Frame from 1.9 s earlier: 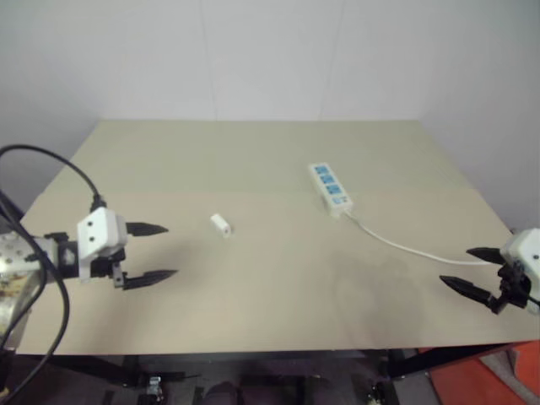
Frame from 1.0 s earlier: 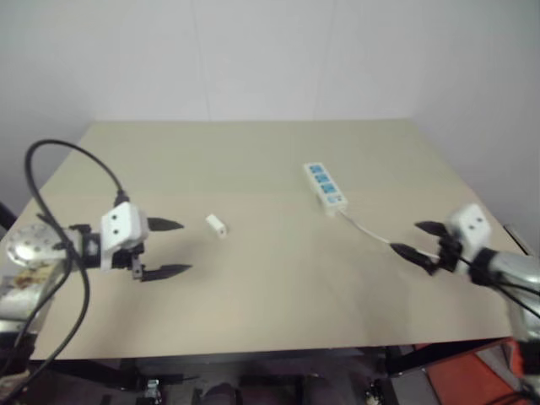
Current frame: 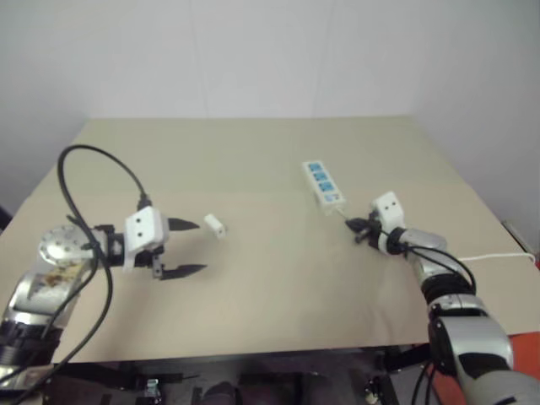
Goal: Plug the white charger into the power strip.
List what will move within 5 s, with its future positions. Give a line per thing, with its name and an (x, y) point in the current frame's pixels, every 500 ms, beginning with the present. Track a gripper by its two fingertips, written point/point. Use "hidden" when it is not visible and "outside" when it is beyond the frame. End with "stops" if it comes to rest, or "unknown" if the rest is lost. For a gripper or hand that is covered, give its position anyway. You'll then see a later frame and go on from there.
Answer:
white power strip with blue sockets: (324, 187) (322, 232) (325, 237) (325, 237) (324, 237) (321, 238) (319, 238) stops
left gripper: (200, 226)/(208, 266) (206, 227)/(211, 266) (211, 226)/(214, 265) (212, 227)/(214, 265) (213, 227)/(214, 265) (214, 227)/(216, 265) (227, 218)/(224, 255) (239, 220)/(229, 252) (238, 223)/(221, 252) (232, 218)/(213, 249) (230, 216)/(211, 245)
right gripper: (348, 219)/(344, 223) (361, 270)/(352, 278) (365, 263)/(343, 285) (360, 252)/(335, 266) (353, 249)/(328, 261) (347, 249)/(321, 261) (345, 249)/(319, 261) stops

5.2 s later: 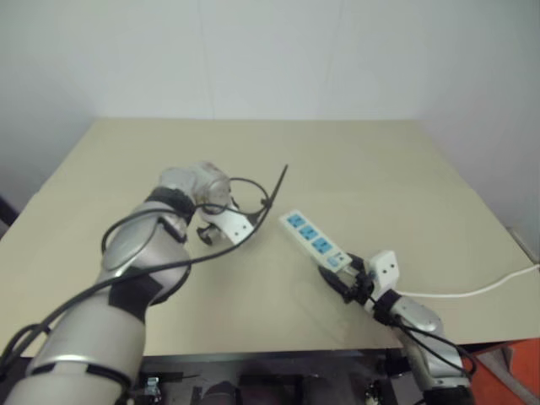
white charger: hidden hidden hidden (252, 187) (250, 210) (248, 233) (254, 245) (262, 251) (269, 257) (270, 259) (268, 261)
white power strip with blue sockets: (316, 241) (316, 242) (308, 244) (287, 249) (273, 258) (258, 267) (255, 269) stops
left gripper: (230, 215)/(211, 244) (227, 219)/(213, 236) (244, 207)/(238, 219) (261, 181)/(261, 197) (258, 201)/(260, 215) (255, 221)/(258, 233) (261, 232)/(265, 245) (269, 239)/(273, 251) (277, 245)/(280, 258) (277, 248)/(281, 261) (276, 250)/(278, 264)
right gripper: (343, 252)/(317, 266) (343, 253)/(317, 267) (337, 252)/(314, 268) (321, 246)/(305, 271) (305, 250)/(295, 277) (288, 253)/(285, 284) (285, 254)/(283, 285) stops

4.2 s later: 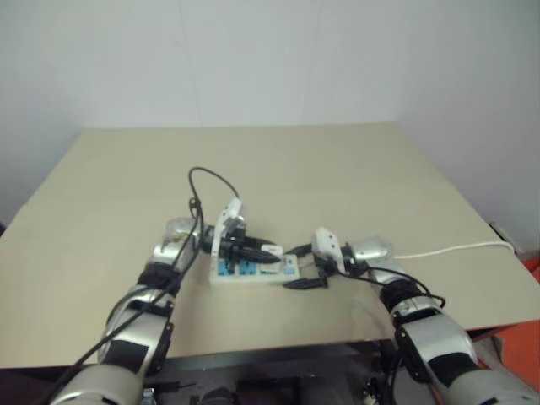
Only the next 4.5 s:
white charger: (271, 258) (269, 260) (267, 262) (266, 264) (267, 266) (267, 266) (268, 266) (275, 265) (283, 265) (281, 264)
white power strip with blue sockets: (255, 269) (254, 270) (253, 270) (252, 271) (252, 272) (252, 272) (254, 271) (261, 270) (268, 269) (266, 268)
left gripper: (278, 246)/(282, 259) (277, 249)/(280, 262) (275, 251)/(278, 265) (273, 254)/(276, 268) (273, 256)/(277, 271) (268, 254)/(269, 279) (248, 246)/(249, 279) (211, 241)/(213, 277) (193, 251)/(194, 288) (184, 256)/(183, 293)
right gripper: (284, 253)/(282, 285) (283, 254)/(281, 286) (283, 254)/(280, 286) (282, 255)/(279, 287) (283, 256)/(279, 288) (283, 256)/(279, 288) (285, 256)/(283, 289) (314, 254)/(314, 290) (358, 253)/(360, 291) (370, 252)/(370, 289)

